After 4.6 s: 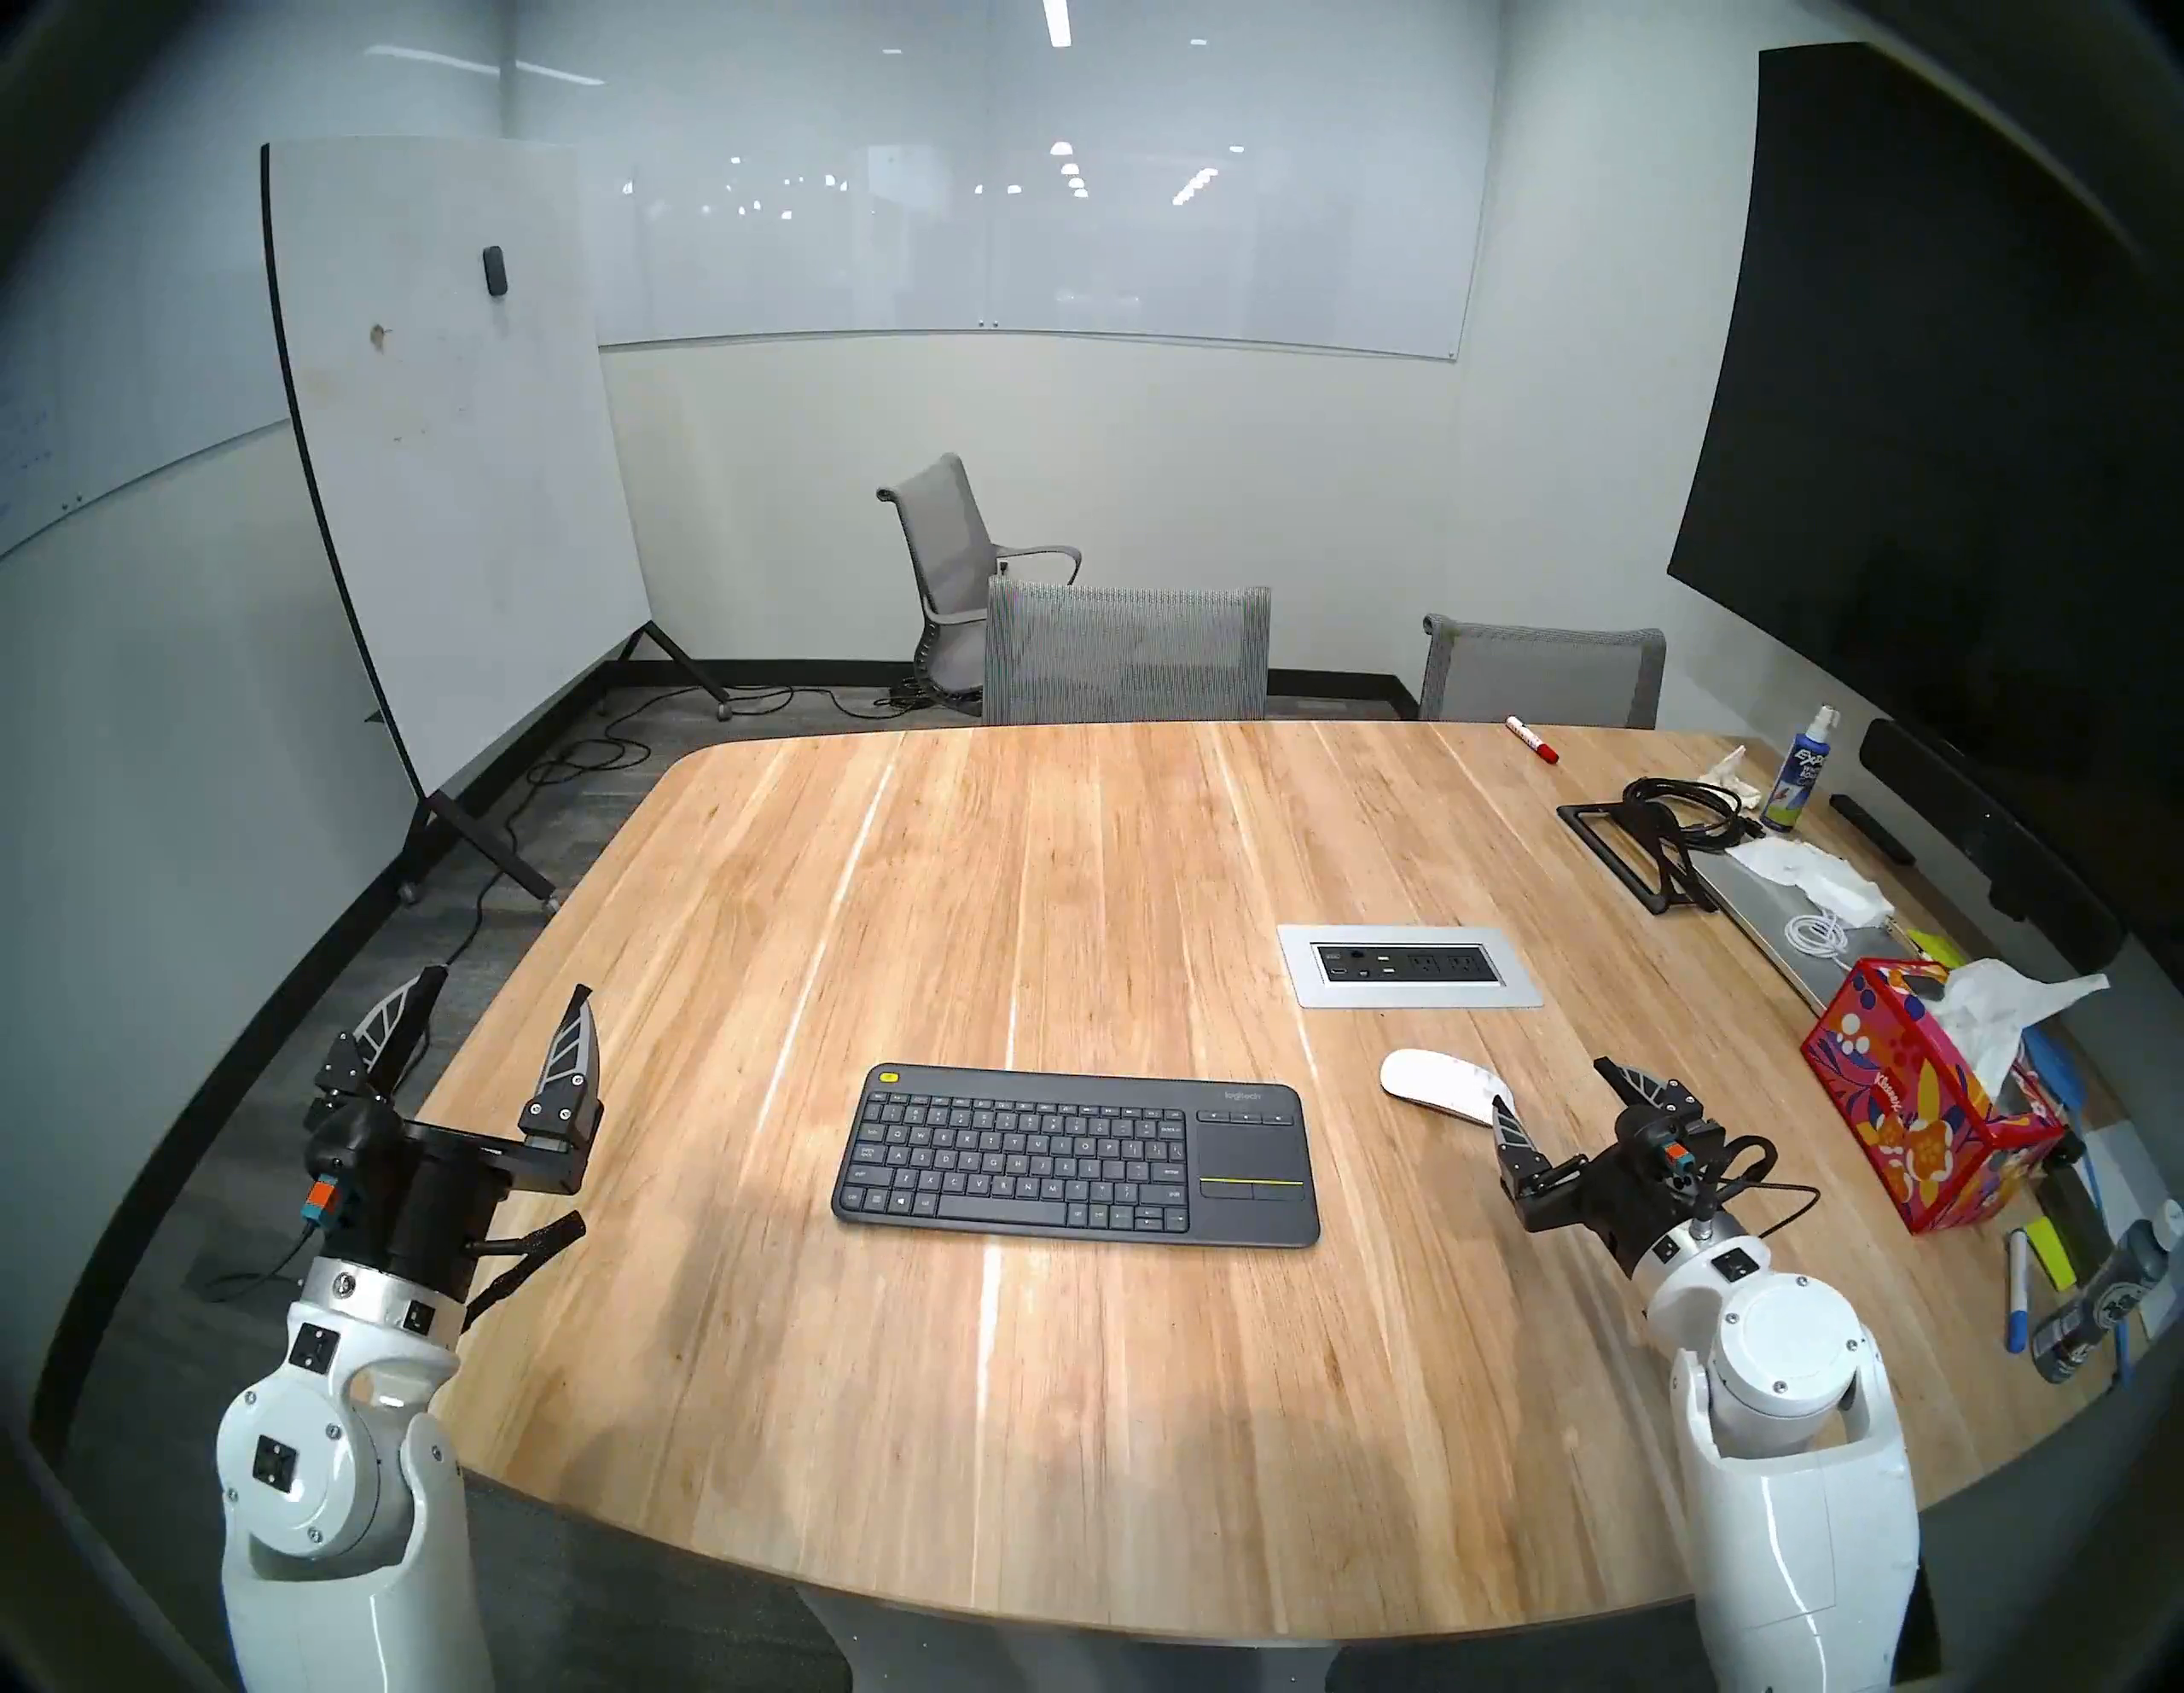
robot's right gripper: (1588, 1065)/(1494, 1098) (1586, 1051)/(1508, 1104) (1513, 1066)/(1458, 1137) (1502, 1041)/(1452, 1115) (1489, 1056)/(1445, 1129) (1475, 1048)/(1435, 1125) (1490, 1039)/(1448, 1113) (1488, 1068)/(1449, 1137) (1485, 1052)/(1447, 1122) stops

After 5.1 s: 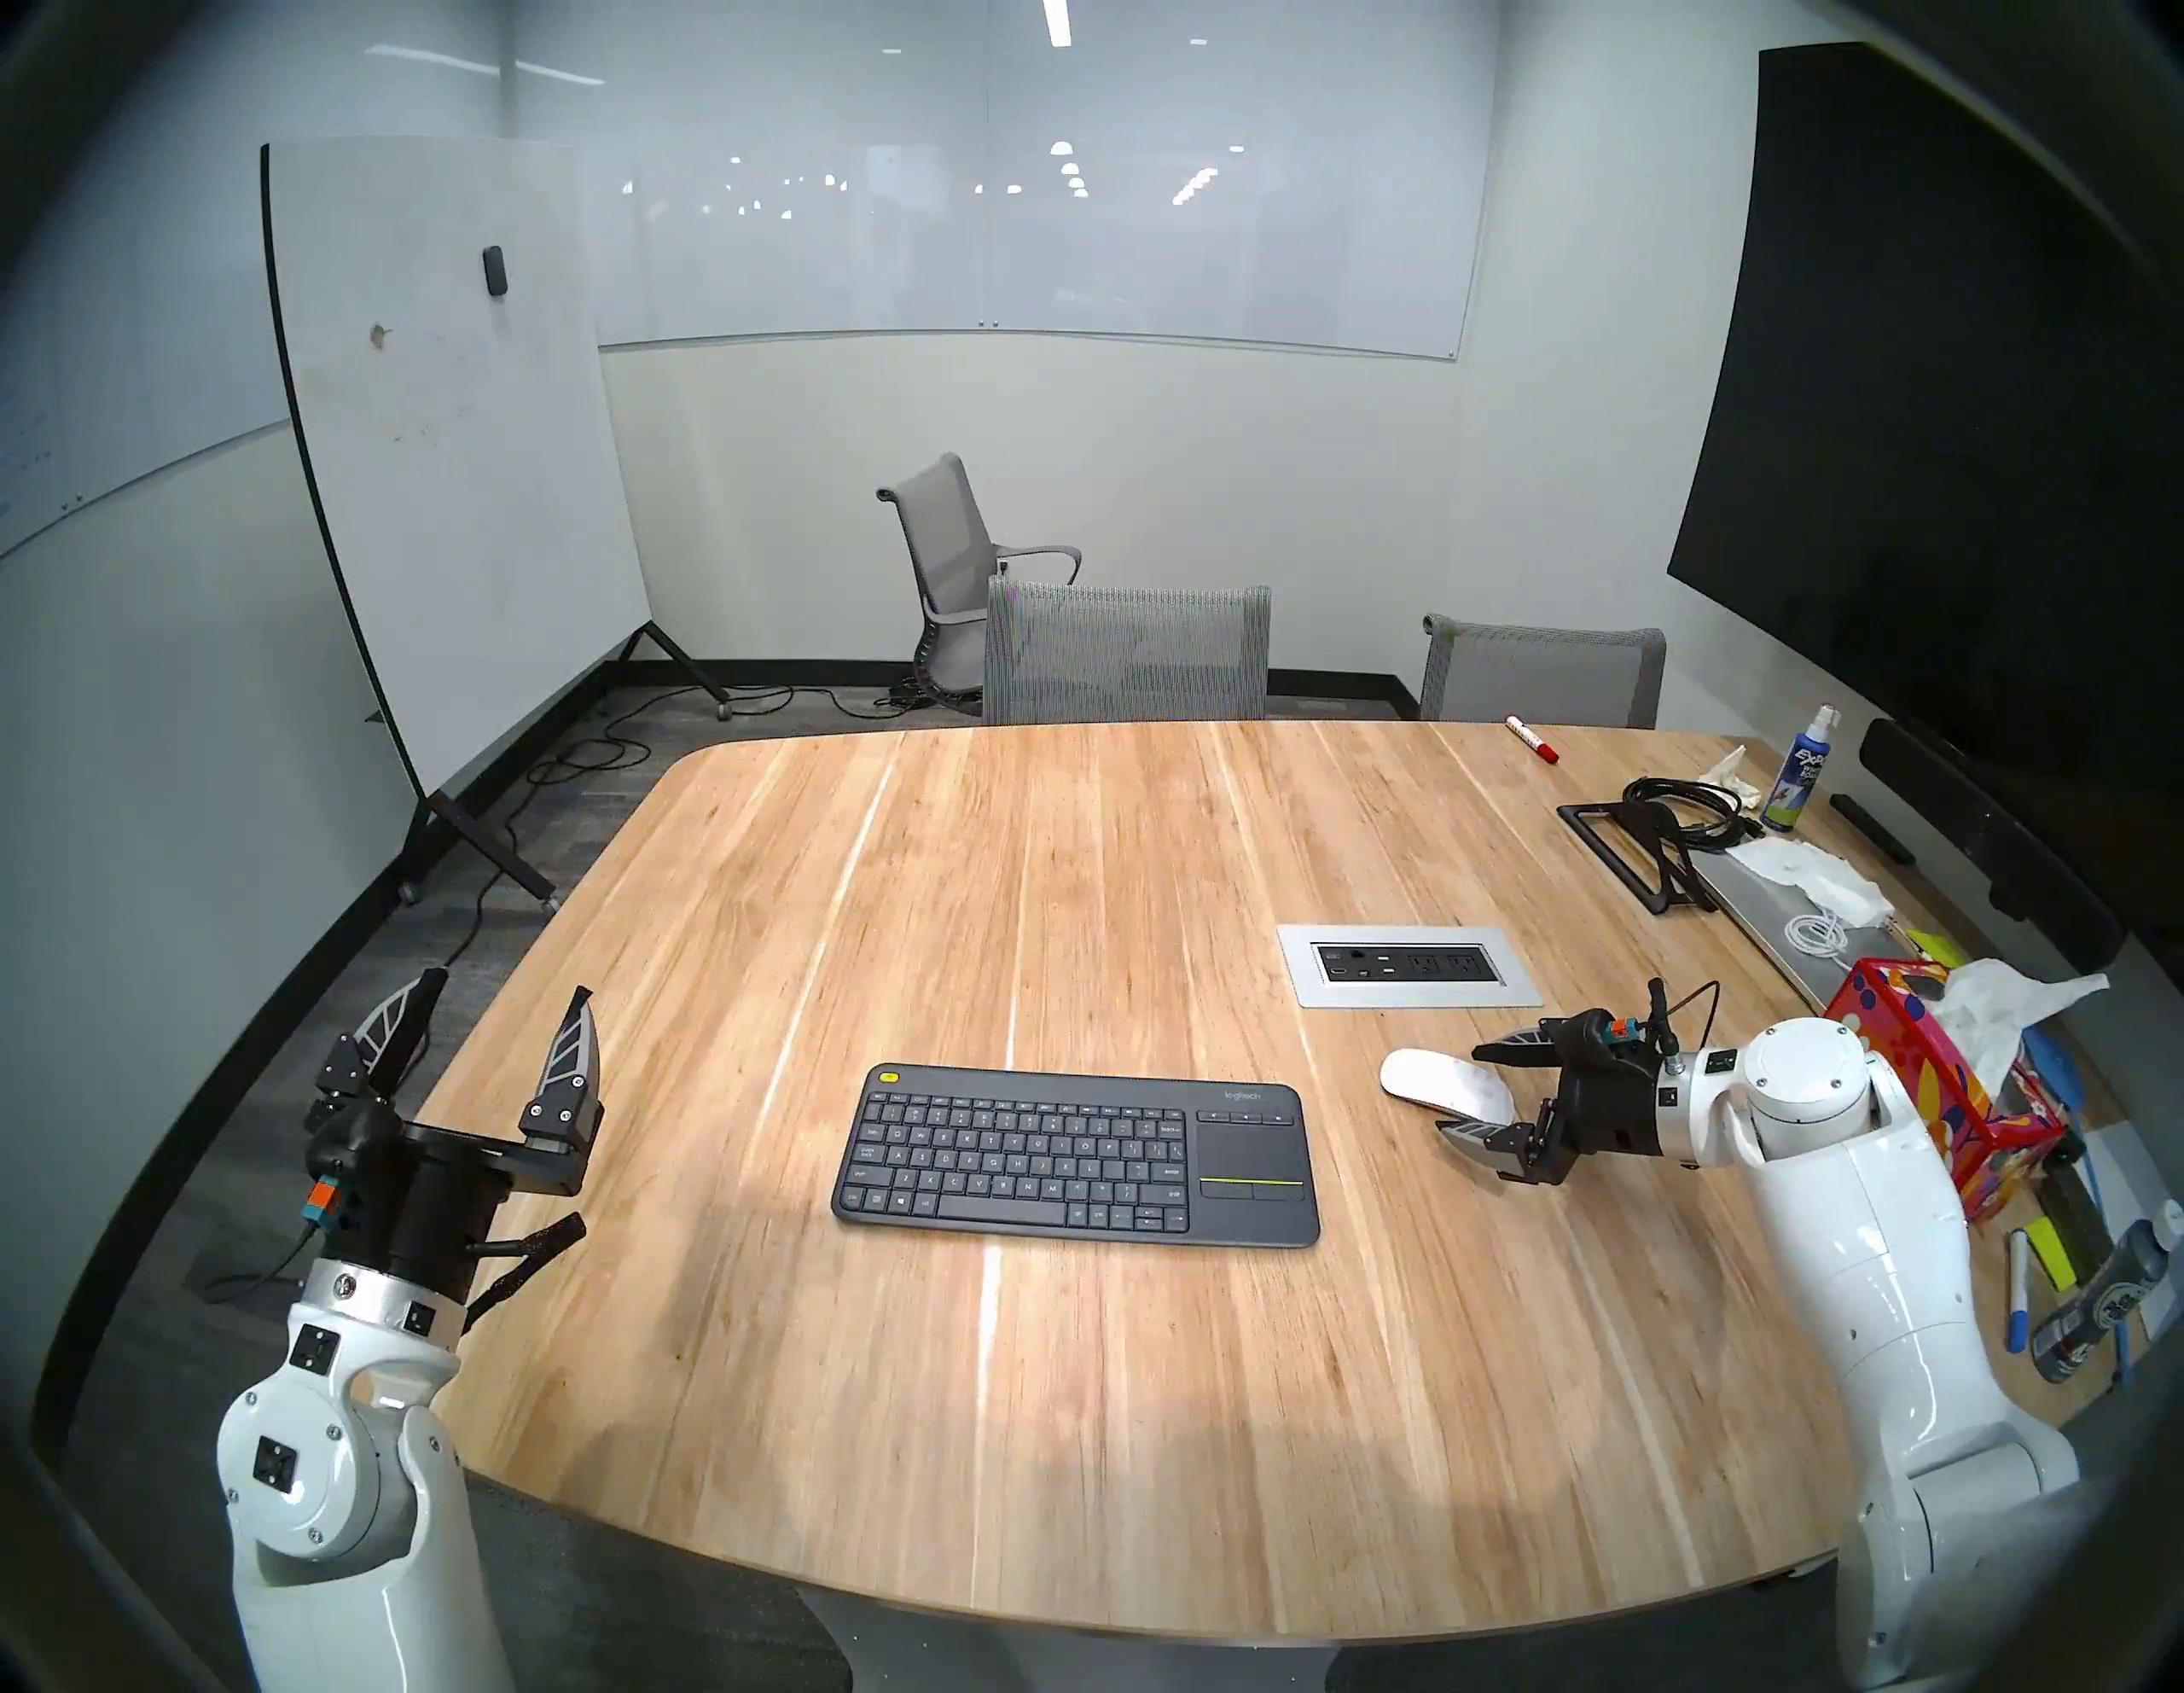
white computer mouse: (1447, 1085) (1447, 1085) (1447, 1085) (1447, 1085) (1437, 1079) (1422, 1071) (1408, 1063) (1405, 1047) (1418, 1044) (1429, 1088) (1437, 1122)
robot's right gripper: (1470, 1056)/(1436, 1123) (1449, 1061)/(1419, 1128) (1455, 1050)/(1423, 1117) (1461, 1057)/(1429, 1119) (1441, 1071)/(1425, 1101) (1432, 1032)/(1416, 1062) (1413, 1054)/(1393, 1082) (1411, 1051)/(1385, 1077) (1433, 1035)/(1398, 1056) (1446, 1091)/(1404, 1104) (1454, 1140)/(1410, 1148)

